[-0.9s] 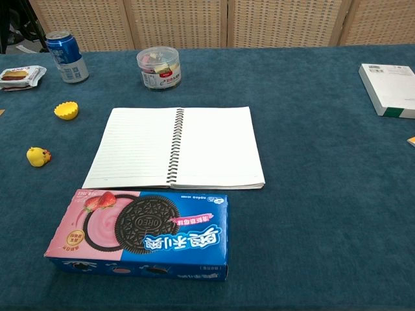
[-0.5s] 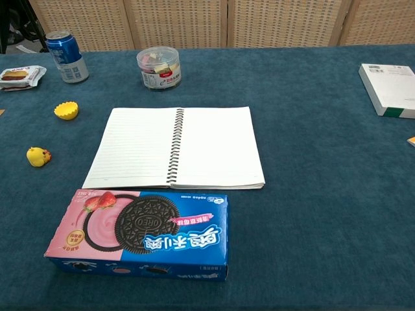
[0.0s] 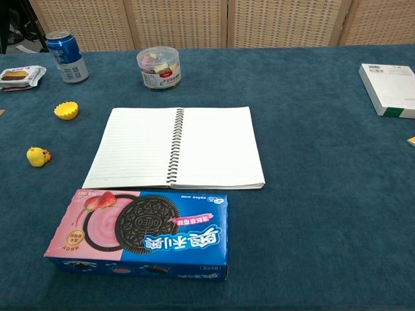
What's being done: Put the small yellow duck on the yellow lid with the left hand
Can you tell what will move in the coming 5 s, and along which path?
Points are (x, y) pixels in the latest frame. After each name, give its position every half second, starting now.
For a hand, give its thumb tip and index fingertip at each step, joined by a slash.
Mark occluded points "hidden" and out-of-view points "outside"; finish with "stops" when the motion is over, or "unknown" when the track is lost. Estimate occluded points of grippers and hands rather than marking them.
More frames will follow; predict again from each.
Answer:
small yellow duck: (38, 157) (38, 157) (38, 157) (38, 157) (38, 157) (38, 157) (38, 157) (38, 157) (35, 152) (31, 131) (38, 110)
left robot hand: outside outside (0, 124)/(5, 94) (25, 143)/(47, 117) (20, 154)/(43, 129) (23, 161)/(44, 137) (26, 165)/(44, 145) (30, 164)/(44, 149) (29, 158)/(40, 144) (25, 137)/(36, 123) (33, 115)/(42, 102)

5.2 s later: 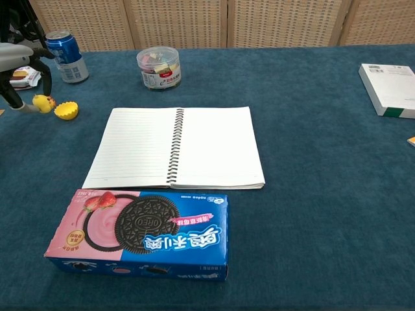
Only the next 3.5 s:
small yellow duck: (43, 104) (53, 98) (60, 100) (62, 104) (63, 108) stops
left robot hand: (38, 109)/(47, 96) (48, 103)/(54, 90) (57, 106)/(61, 93) (60, 110)/(64, 96) (60, 113)/(68, 94) (48, 97)/(59, 69) (32, 83)/(47, 49) outside

